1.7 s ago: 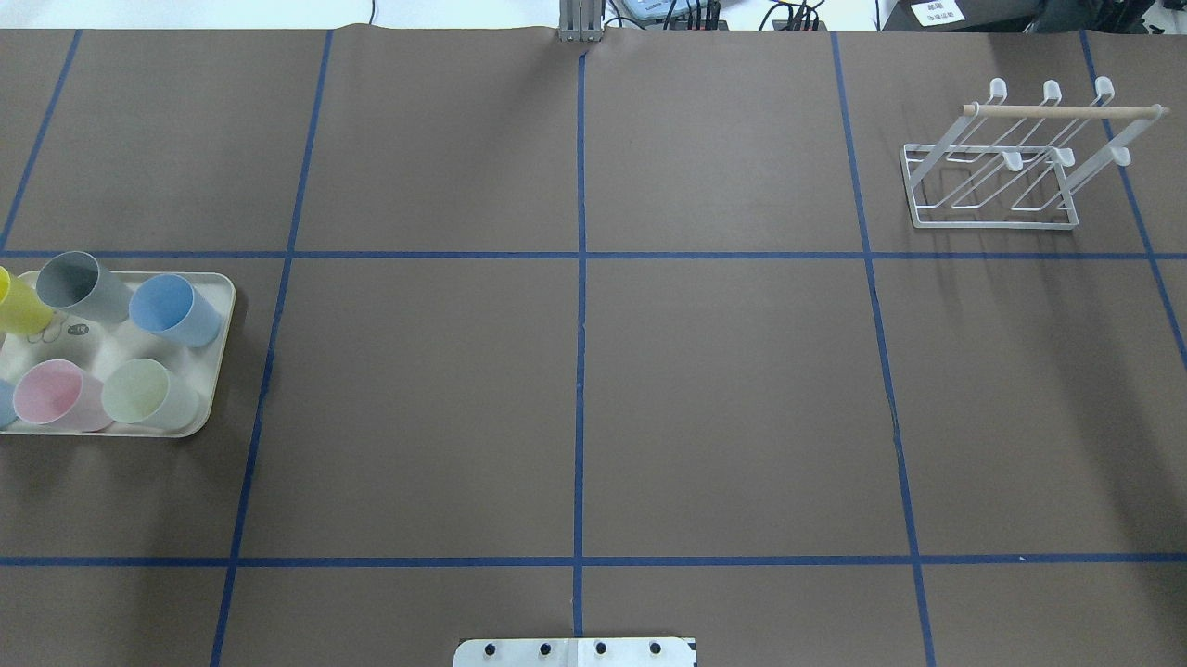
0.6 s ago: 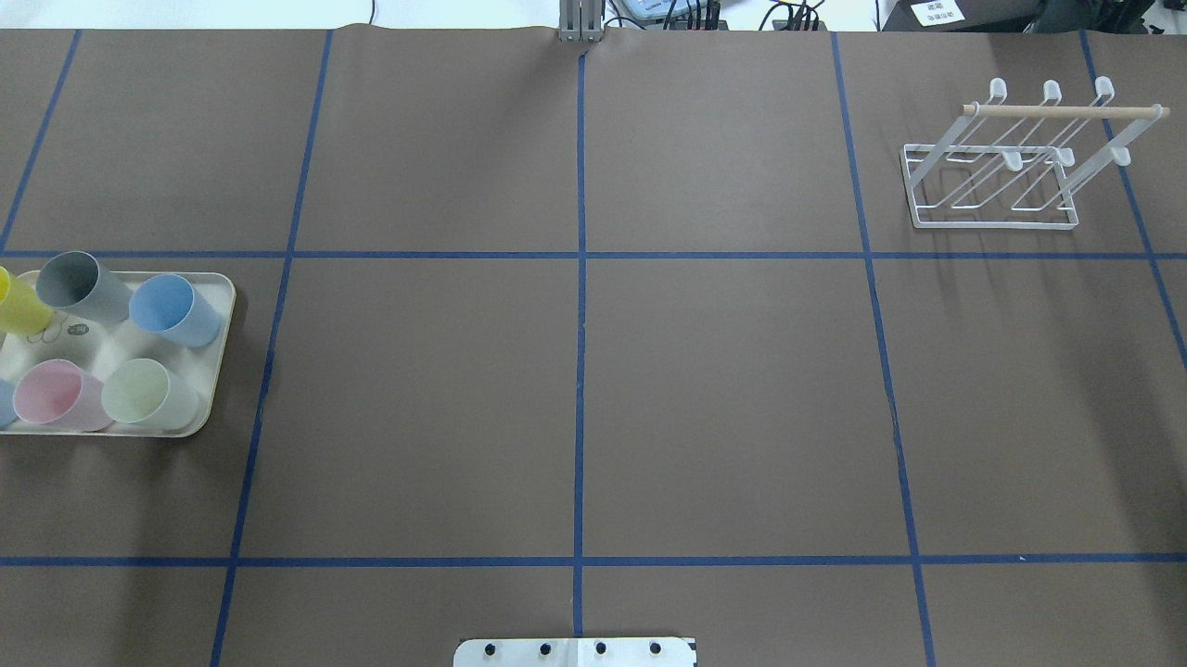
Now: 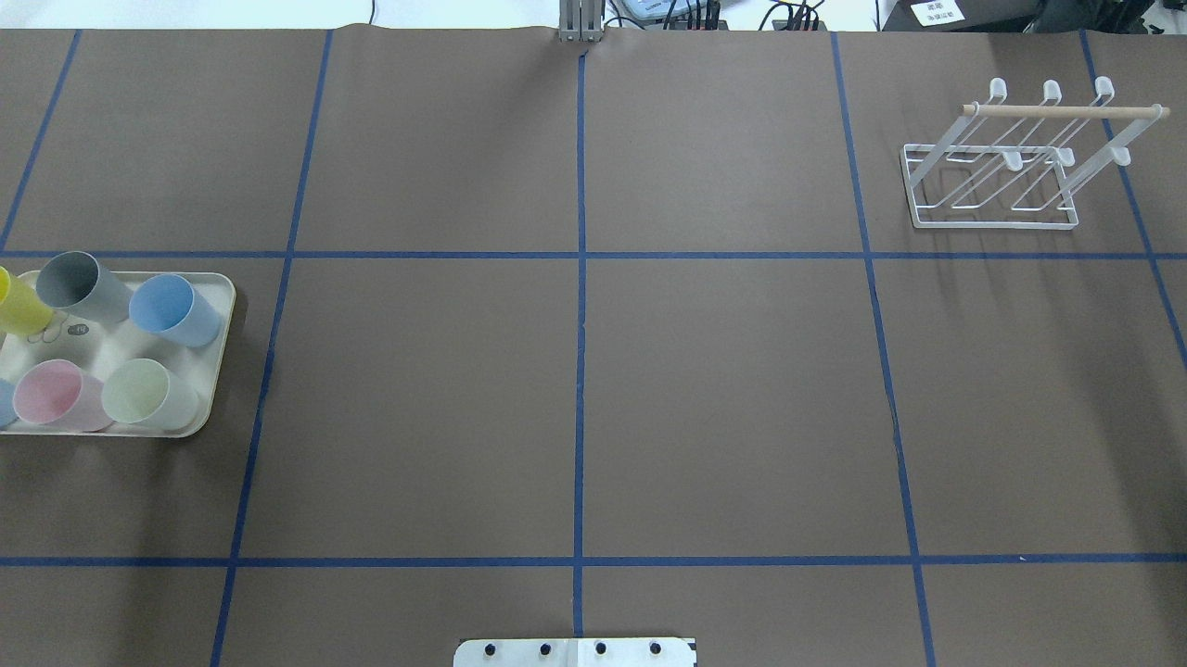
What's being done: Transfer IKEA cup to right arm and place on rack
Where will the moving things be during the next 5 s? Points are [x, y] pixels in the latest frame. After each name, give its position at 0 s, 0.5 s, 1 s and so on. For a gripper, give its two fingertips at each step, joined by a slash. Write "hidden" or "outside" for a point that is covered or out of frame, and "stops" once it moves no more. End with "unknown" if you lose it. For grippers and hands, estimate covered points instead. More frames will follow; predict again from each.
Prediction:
light blue cup: [2, 402] [2, 402] [2, 402] [2, 402] [2, 388] hidden hidden [102, 170] [267, 180] [375, 180] [434, 161]
robot's left gripper: outside outside outside outside outside outside outside [56, 188]/[58, 186] [235, 198]/[237, 196] [344, 211]/[346, 209] [412, 190]/[413, 188]
robot's right gripper: outside outside outside outside outside [1087, 267]/[1149, 269] [928, 231]/[984, 241] [777, 241]/[833, 235] [639, 290]/[700, 270] [533, 343]/[596, 324] [520, 355]/[563, 353]

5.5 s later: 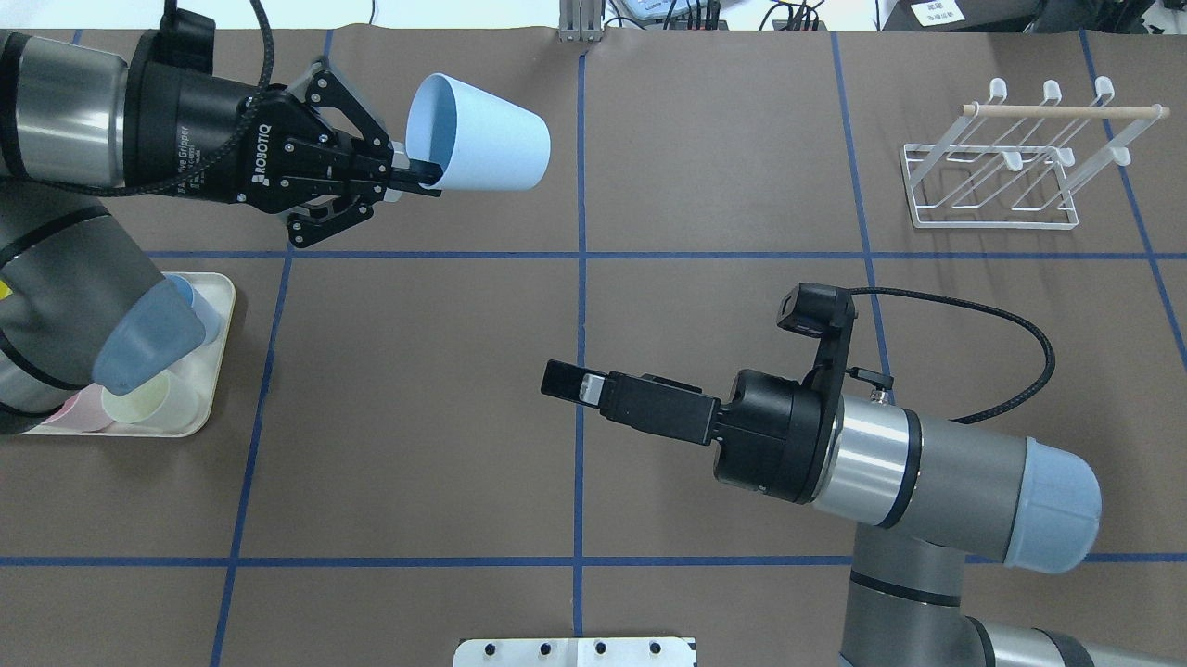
light blue cup: [477, 137] [495, 128] [492, 141] [508, 200] [512, 229] [522, 255] [526, 266] [529, 278] [530, 276] [531, 268] [589, 222]
robot's left gripper: [442, 182]/[443, 179] [464, 178]/[465, 175] [461, 200]/[461, 197] [471, 255]/[471, 251] [475, 290]/[475, 286] [486, 313]/[486, 310] [492, 329]/[492, 325] [492, 337]/[493, 333] [489, 344]/[490, 326] [429, 321]/[420, 201] [296, 242]/[283, 128]
robot's right gripper: [543, 373]/[569, 375] [559, 366]/[573, 386] [588, 298]/[594, 336] [583, 267]/[585, 311] [583, 258]/[585, 303] [574, 253]/[577, 298] [566, 247]/[570, 293] [558, 241]/[563, 284] [551, 244]/[556, 279] [561, 229]/[565, 264] [616, 184]/[625, 218]

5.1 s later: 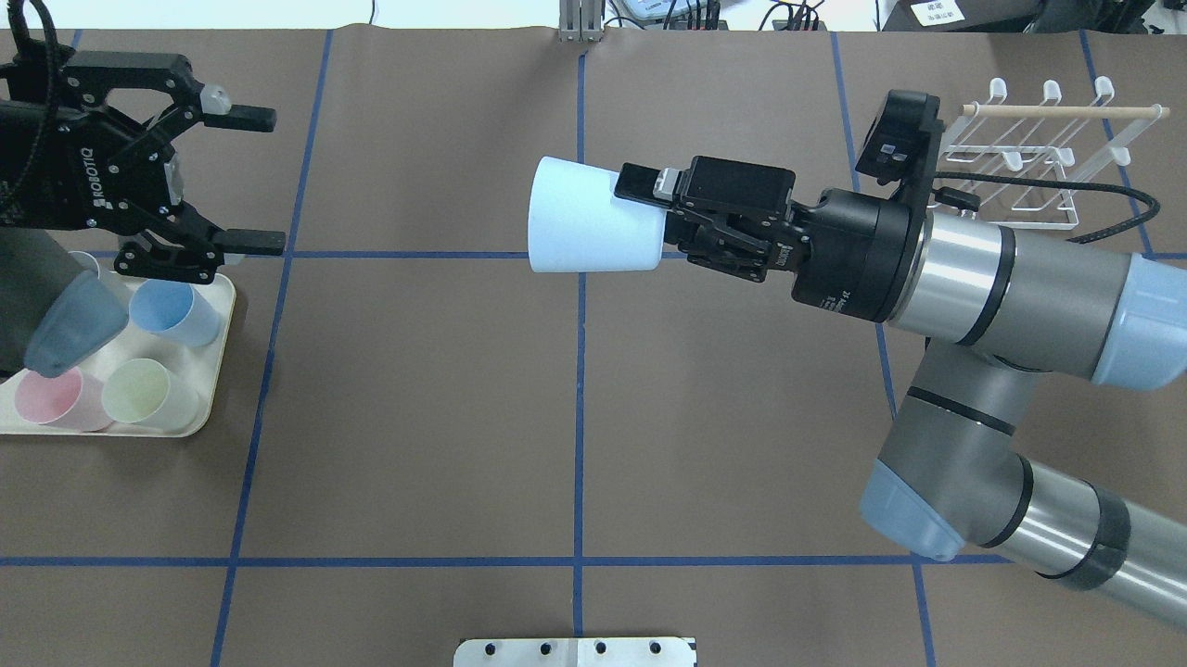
light blue cup: [595, 217] [698, 161] [894, 97] [1047, 98] [1070, 156] [1063, 168] [1051, 166] [1039, 165] [1011, 180] [998, 184] [998, 183]
robot's left gripper: [288, 239]/[278, 130] [200, 223]/[215, 153] [93, 206]/[124, 163] outside/[38, 170] outside outside outside outside outside outside outside
robot's right gripper: [619, 180]/[630, 214] [699, 130]/[723, 157] [905, 54]/[939, 67] [1044, 62]/[1088, 58] [1064, 132]/[1113, 121] [1042, 155]/[1090, 143] [1026, 139]/[1072, 126] [1019, 143]/[1064, 131] [990, 147]/[1048, 129] [968, 128]/[1029, 109] [946, 111]/[1003, 91]

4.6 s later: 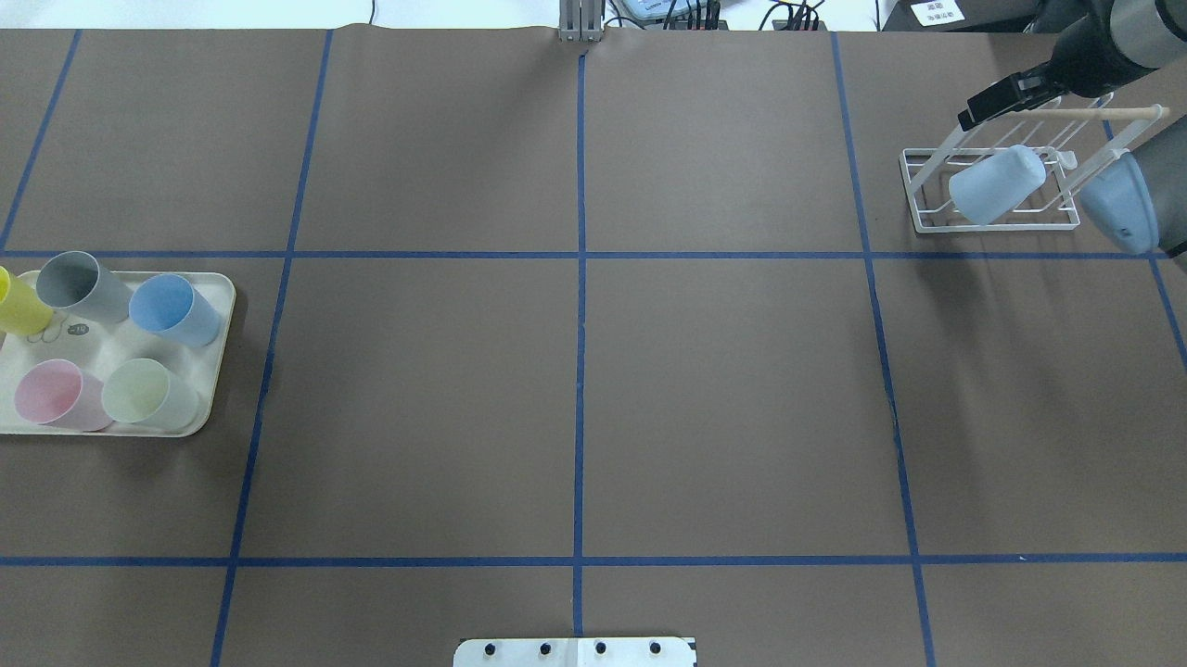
pink cup: [61, 396] [61, 396] [61, 396] [61, 396] [61, 396] [61, 396] [61, 396] [61, 396] [52, 400] [12, 347] [85, 245]
robot's left gripper: outside outside outside outside outside outside outside/[32, 391] [9, 401]/[48, 403] [27, 407]/[29, 407] outside [18, 269]/[20, 268]
robot's right gripper: [962, 124]/[1022, 103] [941, 112]/[997, 93] [928, 117]/[981, 101] [935, 131]/[989, 124] [986, 134]/[1042, 131] [1041, 139]/[1101, 139] [1053, 148]/[1116, 147] [1056, 152]/[1119, 151] [1053, 152]/[1116, 152] [1050, 146]/[1113, 145] [1026, 127]/[1083, 139]

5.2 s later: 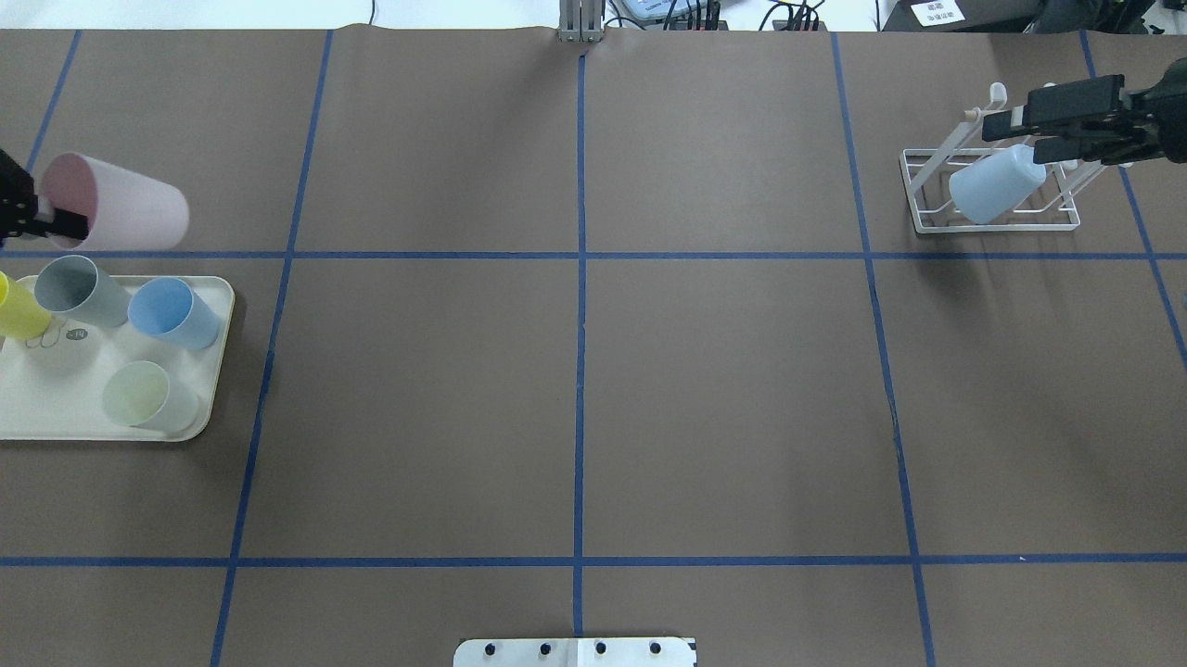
pink cup: [113, 206] [259, 224] [405, 242] [483, 249] [484, 242] [486, 236] [504, 239] [522, 243] [541, 248] [550, 247] [554, 240]
robot's left gripper: [80, 235]/[81, 233] [261, 197]/[262, 194] [437, 275]/[437, 272] [487, 293]/[487, 289] [486, 285]/[485, 281] [483, 291]/[482, 287] [504, 297]/[503, 293] [521, 291]/[520, 287] [537, 306]/[536, 302] [546, 309]/[545, 305] [552, 299]/[550, 295]
robot's right gripper: [988, 130]/[1036, 149] [918, 156]/[947, 181] [826, 147]/[848, 185] [727, 149]/[753, 202] [661, 135]/[689, 203] [619, 159]/[644, 229] [596, 169]/[618, 242] [584, 183]/[602, 259] [580, 181]/[596, 258] stops

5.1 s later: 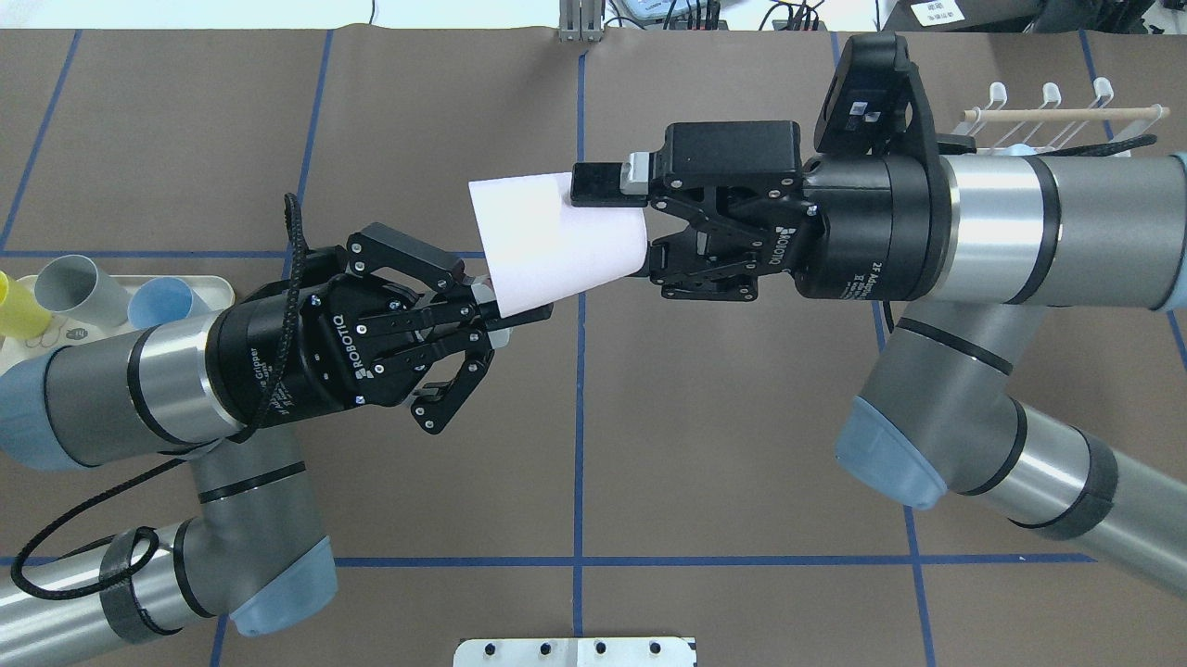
pink cup: [555, 239] [549, 231] [569, 190] [731, 109] [927, 101] [1065, 98] [1155, 117] [1165, 151] [1147, 158] [1120, 157] [1110, 154]
robot's left gripper: [552, 299]/[550, 295] [551, 294]/[548, 286] [474, 285]/[424, 168] [365, 261]/[324, 161] [268, 229]/[268, 160] [105, 159]/[123, 110] outside outside outside outside outside
robot's right gripper: [576, 186]/[590, 257] [573, 194]/[584, 251] [595, 147]/[602, 206] [750, 70]/[755, 121] [932, 81]/[959, 101] [1070, 79]/[1110, 85] [1172, 98]/outside outside [1149, 144]/outside [1106, 144]/[1153, 136] [1094, 142]/[1140, 134]

